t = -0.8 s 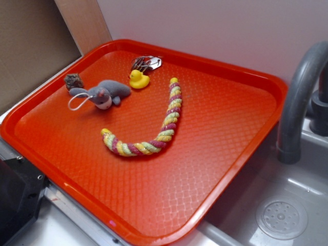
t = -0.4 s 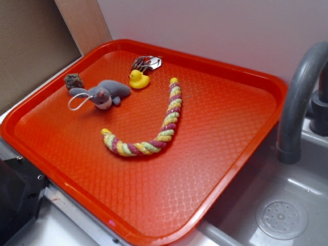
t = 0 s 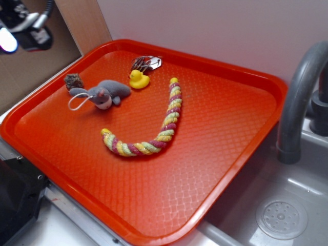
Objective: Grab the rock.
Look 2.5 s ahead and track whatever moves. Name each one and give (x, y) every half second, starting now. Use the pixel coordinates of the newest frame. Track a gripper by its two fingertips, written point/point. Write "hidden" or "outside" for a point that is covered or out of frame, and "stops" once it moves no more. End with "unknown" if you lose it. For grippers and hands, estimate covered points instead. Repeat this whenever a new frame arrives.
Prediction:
robot's right gripper: (11, 43)/(40, 40) (42, 63)/(75, 50) (47, 69)/(79, 58) (57, 82)/(89, 73) (65, 87)/(91, 79) (63, 76)/(86, 71)

